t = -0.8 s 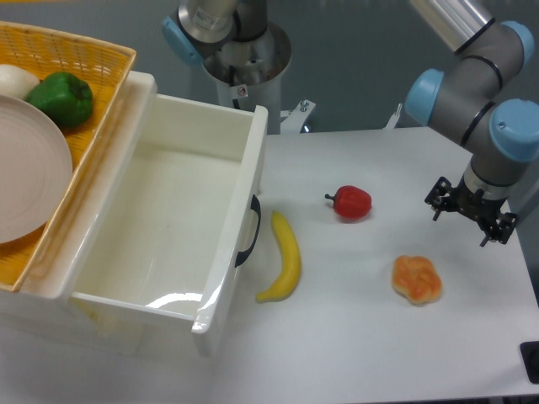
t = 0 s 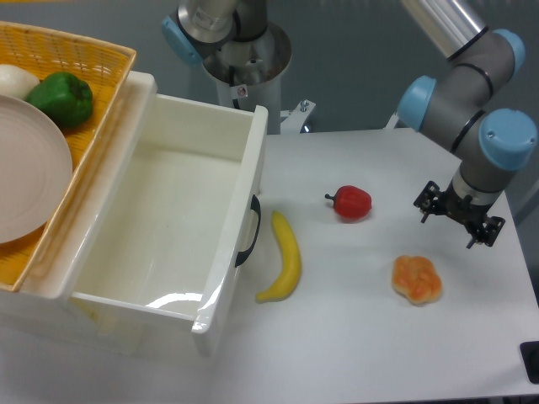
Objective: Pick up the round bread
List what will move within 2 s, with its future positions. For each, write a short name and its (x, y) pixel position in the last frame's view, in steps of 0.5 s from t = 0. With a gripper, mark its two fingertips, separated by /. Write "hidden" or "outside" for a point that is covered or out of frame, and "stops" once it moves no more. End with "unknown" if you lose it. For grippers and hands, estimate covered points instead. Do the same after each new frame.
gripper: (468, 242)/(426, 218) (455, 247)/(412, 230) (436, 269)/(393, 258) (417, 270)/(405, 267) (419, 269)/(419, 269)

